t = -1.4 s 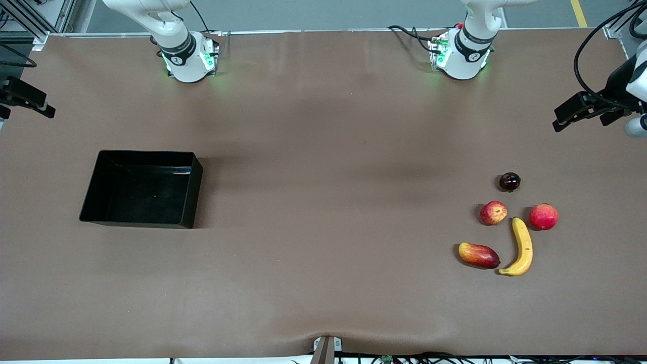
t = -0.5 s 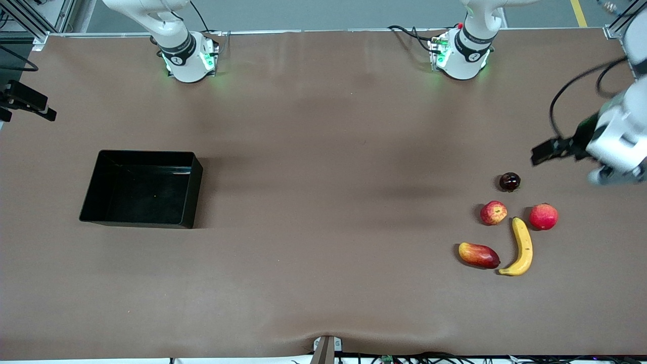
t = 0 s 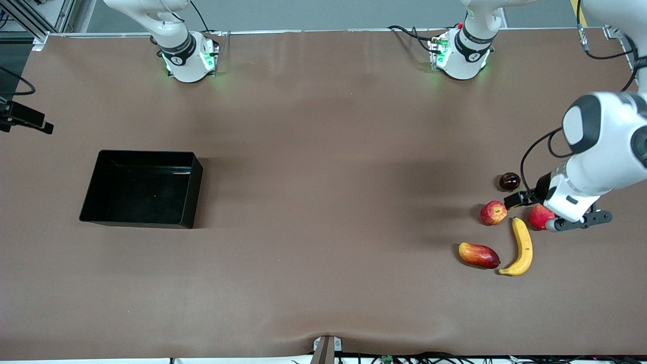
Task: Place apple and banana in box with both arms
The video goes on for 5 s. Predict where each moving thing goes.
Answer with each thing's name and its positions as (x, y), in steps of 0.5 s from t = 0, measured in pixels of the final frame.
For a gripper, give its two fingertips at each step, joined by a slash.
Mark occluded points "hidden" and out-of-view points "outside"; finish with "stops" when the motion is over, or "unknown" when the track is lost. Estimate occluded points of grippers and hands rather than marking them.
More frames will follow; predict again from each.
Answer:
black box: (142, 189) (142, 189) (142, 189) (142, 189) (145, 186) (144, 184) (193, 182) (261, 180) (322, 184) (349, 185) (352, 184)
red-yellow apple: (493, 212) (493, 212) (493, 212) (493, 212) (499, 213) (496, 207) (486, 203) (476, 201) (473, 200) stops
robot's left gripper: (507, 207)/(538, 201) (496, 223)/(520, 212) (485, 224)/(507, 214) (482, 219)/(499, 211) (487, 220)/(503, 213) (487, 212)/(505, 204) (473, 210)/(491, 200) (465, 209)/(483, 198) stops
robot's right gripper: (13, 129)/(52, 131) (42, 167)/(77, 168) (64, 203)/(94, 201) (80, 196)/(103, 194) (98, 193)/(101, 193) (95, 195)/(97, 195) (114, 193)/(116, 193) (206, 189)/(207, 189) (278, 190)/(279, 190) (304, 189)/(305, 188) (298, 192)/(314, 192)

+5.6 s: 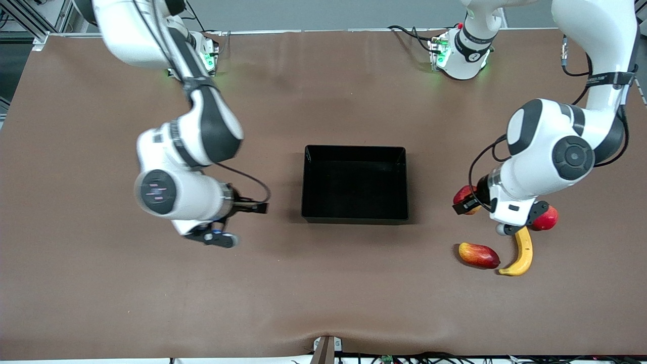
red-yellow apple: (467, 199) (423, 190) (383, 182) (378, 181) (374, 180) stops
robot's left gripper: (457, 208)/(475, 196) (410, 196)/(429, 185) (372, 188)/(390, 179) (363, 180)/(380, 172) (362, 193)/(386, 181) (410, 220)/(436, 206) (498, 236)/(528, 231) (520, 248)/(549, 251) (513, 250)/(532, 252) (523, 255)/(534, 257) (528, 253)/(540, 254)
robot's right gripper: (234, 202)/(264, 207) (141, 192)/(174, 200) (66, 162)/(102, 169) (9, 116)/(49, 121) (22, 112)/(61, 116) (17, 112)/(57, 115) (15, 113)/(55, 116) (10, 113)/(52, 116) stops

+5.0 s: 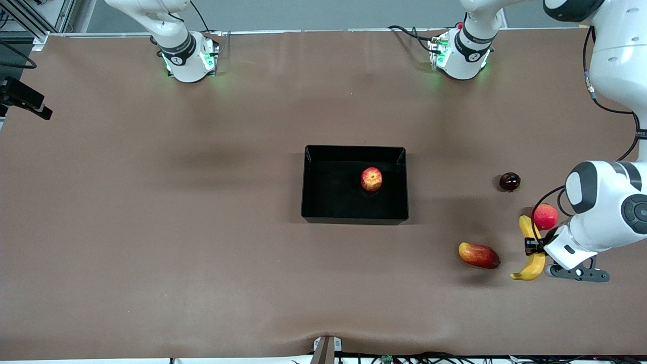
yellow banana: (532, 249) (502, 241) (436, 222) (367, 199) (345, 189) (336, 186) (338, 189) stops
robot's left gripper: (528, 253)/(540, 254) (498, 244)/(509, 244) (425, 227)/(436, 224) (366, 200)/(376, 195) (346, 187)/(354, 181) (336, 187)/(343, 180) (338, 191)/(347, 183) (341, 210)/(362, 193) (372, 222)/(397, 206) (399, 221)/(427, 207) (431, 219)/(462, 207)

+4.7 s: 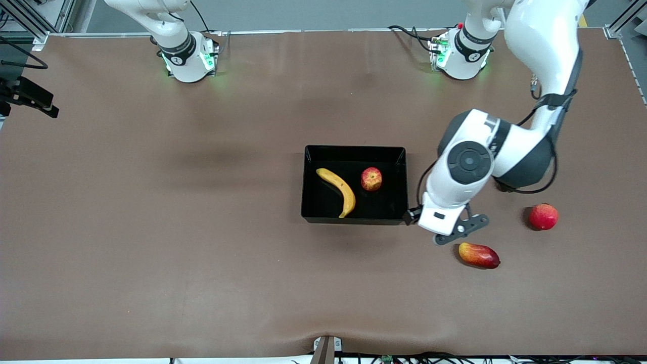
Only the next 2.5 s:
robot's left gripper: (414, 220)/(443, 207) (443, 215)/(476, 204) (461, 202)/(497, 192) (491, 192)/(531, 185) (522, 165)/(566, 162) (531, 129)/(573, 128)

